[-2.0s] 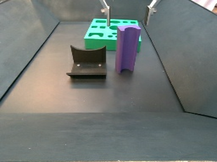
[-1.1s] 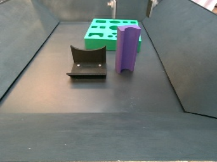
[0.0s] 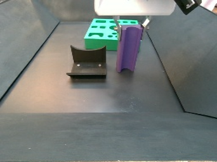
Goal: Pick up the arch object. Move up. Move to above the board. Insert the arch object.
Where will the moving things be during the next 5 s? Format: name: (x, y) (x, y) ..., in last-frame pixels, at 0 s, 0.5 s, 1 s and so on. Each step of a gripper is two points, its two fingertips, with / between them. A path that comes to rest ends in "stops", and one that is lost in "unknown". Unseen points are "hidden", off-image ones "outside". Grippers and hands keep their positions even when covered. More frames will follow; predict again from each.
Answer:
purple arch block: (129, 48) (130, 48) (130, 46) (130, 38) (132, 26) (133, 15) (133, 3) (127, 1) hidden hidden (112, 2)
gripper: (124, 39)/(135, 39) (125, 39)/(136, 38) (124, 38)/(136, 38) (125, 25)/(138, 25) (129, 12)/(144, 13) outside outside outside outside outside outside

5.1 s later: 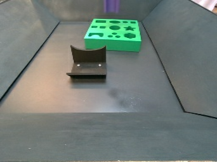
purple arch block: (112, 2) (104, 8) (97, 13) (95, 14) (95, 15) (95, 14) (96, 13) (97, 12) (96, 11) (95, 12) (95, 14)
gripper: outside outside/(106, 0) (90, 1)/(100, 2) (90, 3)/(100, 4) (90, 3)/(100, 4) (89, 3)/(98, 4) (87, 5)/(97, 5) (90, 0)/(100, 1) outside/(101, 0) (89, 0)/(99, 1) (89, 1)/(100, 2)

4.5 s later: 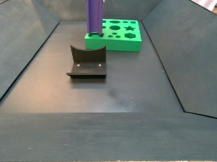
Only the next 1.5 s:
purple arch block: (95, 12) (95, 14) (96, 16) (96, 18)
gripper: (89, 0)/(99, 1) (89, 1)/(100, 2) (90, 4)/(100, 5) (90, 8)/(100, 8)

